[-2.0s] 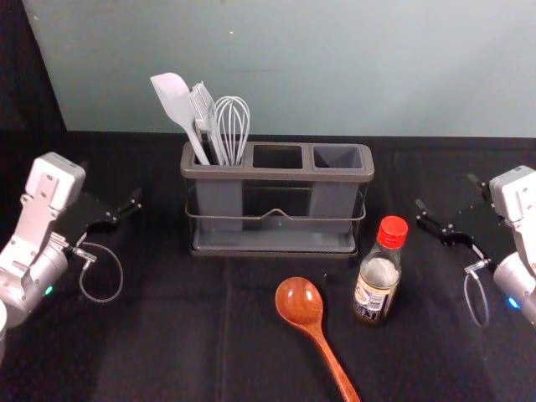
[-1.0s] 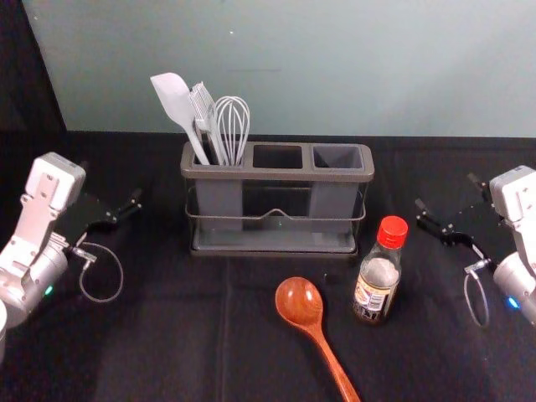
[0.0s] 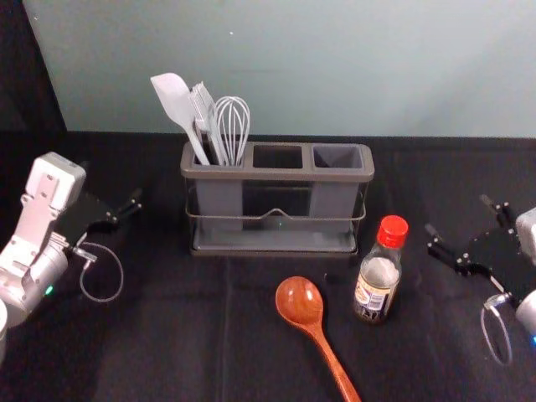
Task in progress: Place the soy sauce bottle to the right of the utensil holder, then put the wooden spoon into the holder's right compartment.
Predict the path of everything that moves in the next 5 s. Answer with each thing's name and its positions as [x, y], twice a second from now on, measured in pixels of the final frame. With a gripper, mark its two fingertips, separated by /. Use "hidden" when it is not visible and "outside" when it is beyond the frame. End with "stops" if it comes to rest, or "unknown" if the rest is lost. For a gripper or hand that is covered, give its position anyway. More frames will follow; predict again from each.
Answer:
soy sauce bottle with red cap: [379, 273] [379, 273] [379, 273] [379, 273] [379, 273] [379, 273] [391, 265] [407, 254] [418, 225] [412, 207] [402, 200]
robot's right gripper: [429, 230]/[480, 202] [439, 254]/[491, 221] [415, 275]/[459, 237] [372, 260]/[413, 221] [357, 241]/[398, 206] [357, 237]/[392, 207] [371, 233]/[388, 218] [394, 217]/[411, 203] [412, 183]/[429, 170] [405, 165]/[422, 154] [393, 159]/[409, 149]

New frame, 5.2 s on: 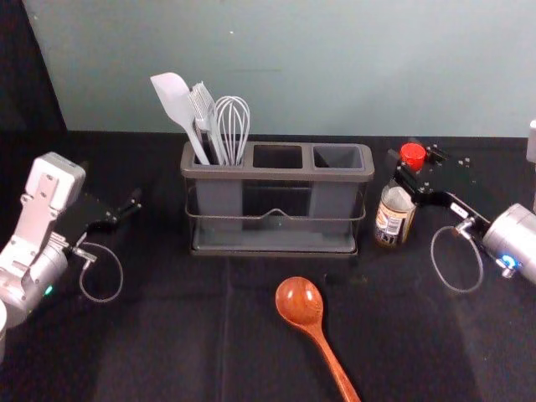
soy sauce bottle with red cap: [399, 198] [392, 195] [388, 197] stops
robot's right gripper: [390, 156]/[406, 146] [383, 152]/[399, 143] [379, 156]/[395, 146] [383, 143]/[418, 122] [370, 174]/[414, 140] [331, 266]/[367, 220] [312, 303]/[343, 254] [313, 301]/[344, 252] [311, 312]/[343, 268] [289, 318]/[327, 278] [273, 318]/[313, 281]

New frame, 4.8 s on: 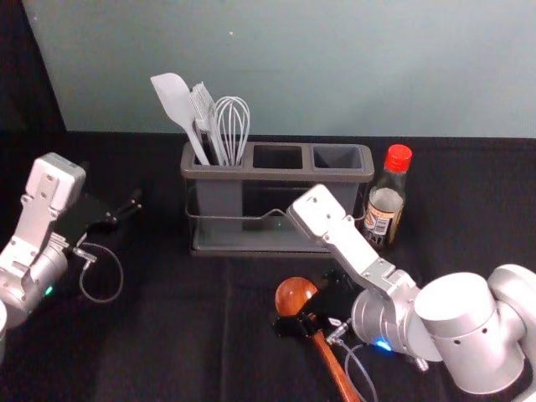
wooden spoon: [316, 333] [316, 333] [316, 333] [317, 333] [319, 331] [330, 322] [367, 297] [391, 271] [394, 271] [398, 243] [404, 179]
robot's right gripper: [276, 320]/[316, 282] [273, 315]/[314, 279] [274, 316]/[314, 281] [273, 318]/[313, 283] [276, 316]/[308, 286] [284, 301]/[318, 268] [320, 268]/[357, 231] [346, 238]/[388, 201] [348, 238]/[390, 201] [351, 223]/[395, 186] [372, 130]/[432, 94]

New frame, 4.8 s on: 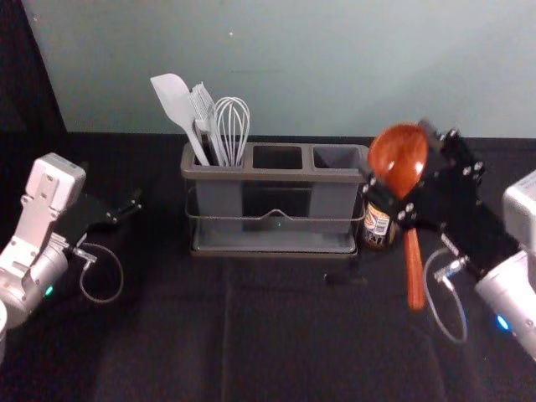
wooden spoon: [405, 201] [403, 145] [399, 93] [375, 74] [353, 62] [340, 80] [330, 99] [332, 126] [332, 147] [322, 149] [322, 149]
robot's right gripper: [363, 166]/[417, 129] [377, 91]/[442, 56] [368, 52]/[431, 18] [350, 33]/outside [319, 26]/outside [302, 32]/outside [300, 65]/[348, 36] [305, 96]/[351, 66] [302, 106]/[356, 72] [326, 100]/[387, 68] [412, 125]/[481, 102]

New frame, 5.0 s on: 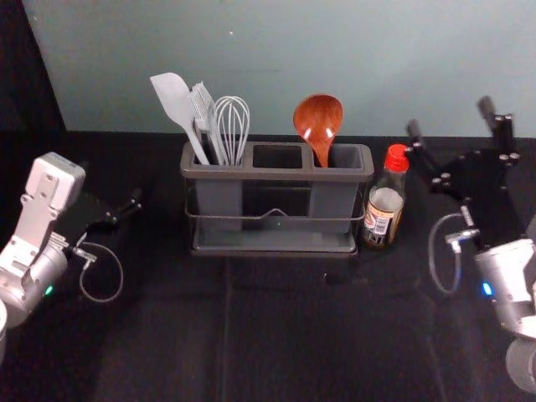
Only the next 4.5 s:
robot's right gripper: [412, 125]/[481, 102] [467, 160]/[533, 143] [443, 200]/[499, 182] [426, 197]/[479, 175] [419, 198]/[468, 171] [417, 196]/[466, 167] [422, 195]/[471, 166] stops

